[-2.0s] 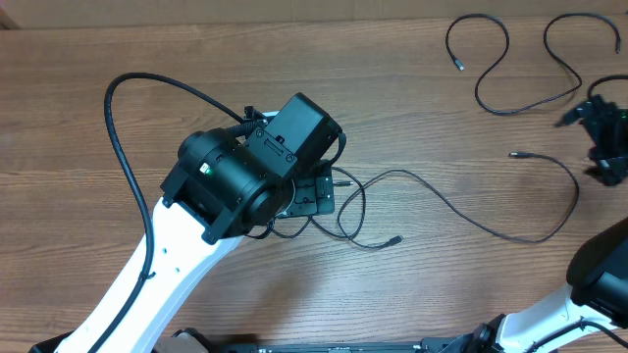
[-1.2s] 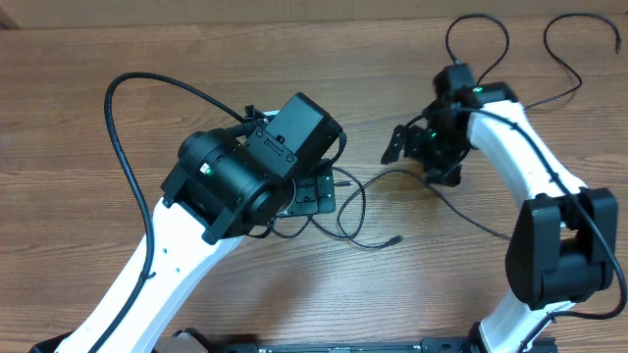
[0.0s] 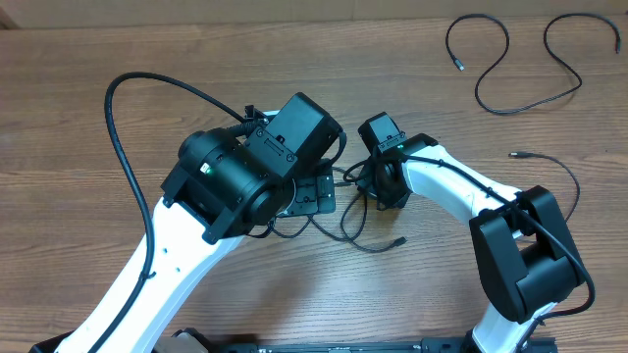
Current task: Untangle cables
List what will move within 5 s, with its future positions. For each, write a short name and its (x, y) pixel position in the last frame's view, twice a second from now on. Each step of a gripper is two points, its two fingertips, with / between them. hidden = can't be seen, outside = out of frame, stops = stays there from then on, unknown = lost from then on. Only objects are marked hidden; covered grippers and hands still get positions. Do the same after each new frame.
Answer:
long black cable: (460, 208) (469, 207) (486, 181) (495, 178) (504, 175) (495, 168) (493, 167) (493, 167) (493, 167) (493, 167) (498, 160)
robot's right gripper: (368, 190)/(382, 198) (387, 189)/(387, 189) (421, 132)/(421, 132) (533, 124)/(533, 124) (467, 136)/(467, 136) (441, 126)/(480, 151) (501, 133)/(535, 169) (520, 182)/(545, 223) (533, 198)/(554, 240) (536, 214)/(549, 242) (544, 221)/(544, 221)

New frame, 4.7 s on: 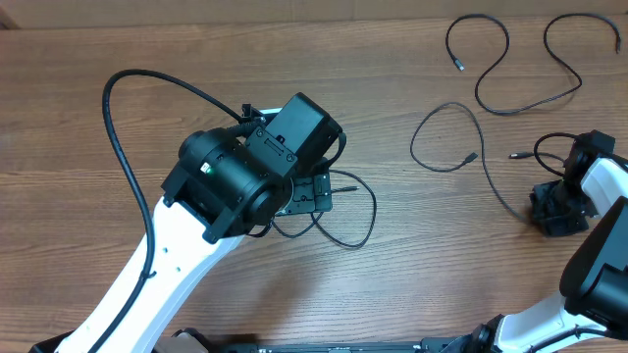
long black cable: (493, 167) (501, 155) (547, 123) (548, 129) (549, 140) (549, 140) (549, 140) (549, 140) (549, 140) (549, 140) (552, 146)
robot's right gripper: (539, 217)/(547, 234) (557, 208)/(557, 208) outside outside (618, 101)/outside (495, 100)/(527, 132) (446, 127)/(482, 144) (447, 136)/(478, 148) (444, 136)/(468, 141) (441, 142)/(468, 148) (461, 156)/(461, 156)

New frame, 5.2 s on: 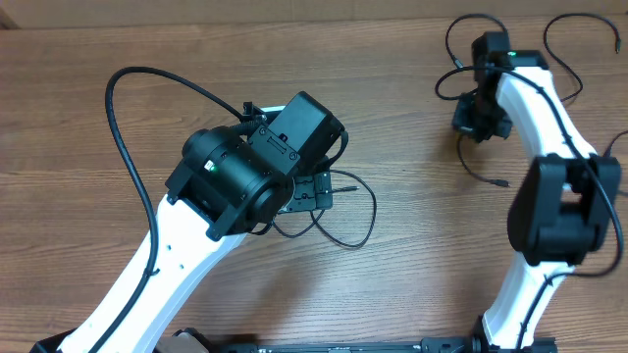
long black cable: (553, 149) (553, 150) (553, 151) (552, 153) (552, 156) (555, 159) (554, 163) stops
robot's right gripper: (472, 136)/(472, 136) (471, 117)/(499, 126) (457, 141)/(482, 149) (453, 152)/(465, 156) (461, 161)/(461, 161) (469, 154)/(469, 154) (459, 170)/(459, 170) (453, 150)/(473, 160) (461, 137)/(488, 153) (462, 150)/(478, 160) (458, 155)/(458, 155)

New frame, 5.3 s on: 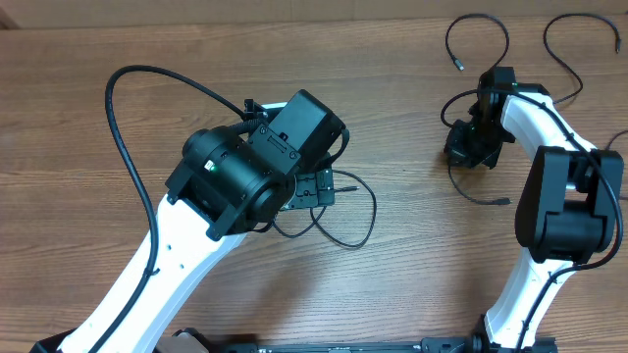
long black cable: (549, 163) (549, 163) (549, 163) (549, 163) (549, 163) (549, 163) (541, 158) (519, 150) stops
robot's left gripper: (251, 187)/(315, 180) (251, 187)/(315, 180) (251, 187)/(315, 180) (252, 186)/(316, 179) (252, 186)/(316, 178) (254, 185)/(318, 178) (259, 184)/(321, 178) (258, 185)/(320, 179) (257, 186)/(319, 181) (261, 182)/(323, 176) (268, 187)/(330, 181)
robot's right gripper: (451, 163)/(451, 163) (444, 136)/(483, 154) (582, 134)/(603, 177) (600, 170)/(615, 211) (594, 172)/(607, 203) (589, 177)/(598, 199) (591, 185)/(591, 185) (551, 158)/(551, 158) (589, 162)/(591, 170) (564, 140)/(570, 168) (522, 113)/(536, 138)

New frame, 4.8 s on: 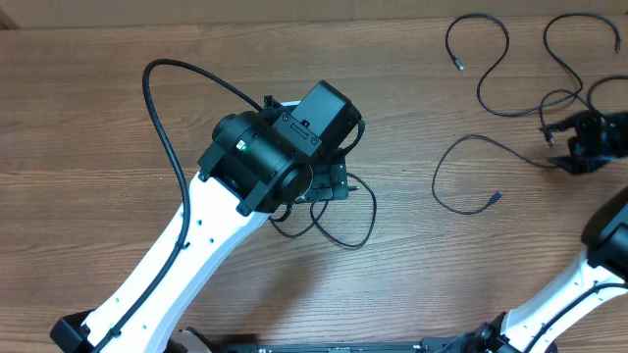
long black cable: (522, 150) (522, 150) (522, 150) (522, 150) (523, 149) (526, 145) (529, 135) stops
robot's left gripper: (266, 185)/(328, 179) (271, 184)/(333, 178) (266, 186)/(328, 179) (255, 180)/(316, 170) (254, 181)/(315, 170) (252, 184)/(313, 173) stops
robot's right gripper: (540, 131)/(548, 157) (473, 104)/(510, 133) (444, 152)/(464, 163) (438, 165)/(454, 172) (438, 170)/(439, 171) (454, 147)/(454, 147) (455, 122)/(455, 122) (449, 121)/(456, 126) (444, 128)/(461, 142) (425, 142)/(444, 151) (433, 149)/(442, 152)

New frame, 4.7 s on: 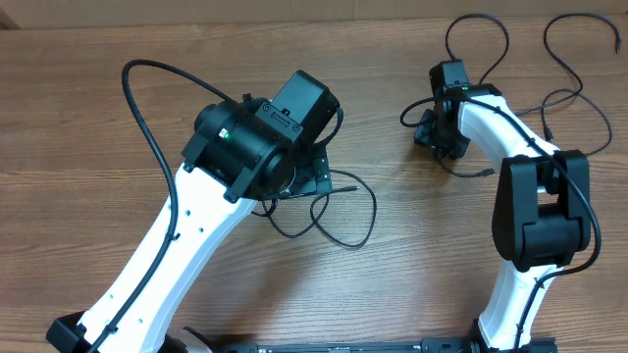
robot's left gripper: (250, 187)/(311, 177) (250, 187)/(311, 177) (250, 186)/(311, 176) (250, 185)/(311, 175) (249, 186)/(310, 176) (249, 186)/(310, 176) (231, 195)/(296, 181) (217, 212)/(284, 200) (229, 239)/(292, 227) (245, 231)/(302, 215) (222, 217)/(273, 194)
robot's right gripper: (427, 143)/(443, 150) (435, 150)/(436, 151) (438, 164)/(438, 164) (439, 156)/(439, 156) (437, 155)/(439, 156) (423, 154)/(456, 165) (427, 146)/(468, 164) (425, 177)/(468, 193) (446, 201)/(501, 220) (436, 189)/(489, 207) (409, 192)/(456, 211)

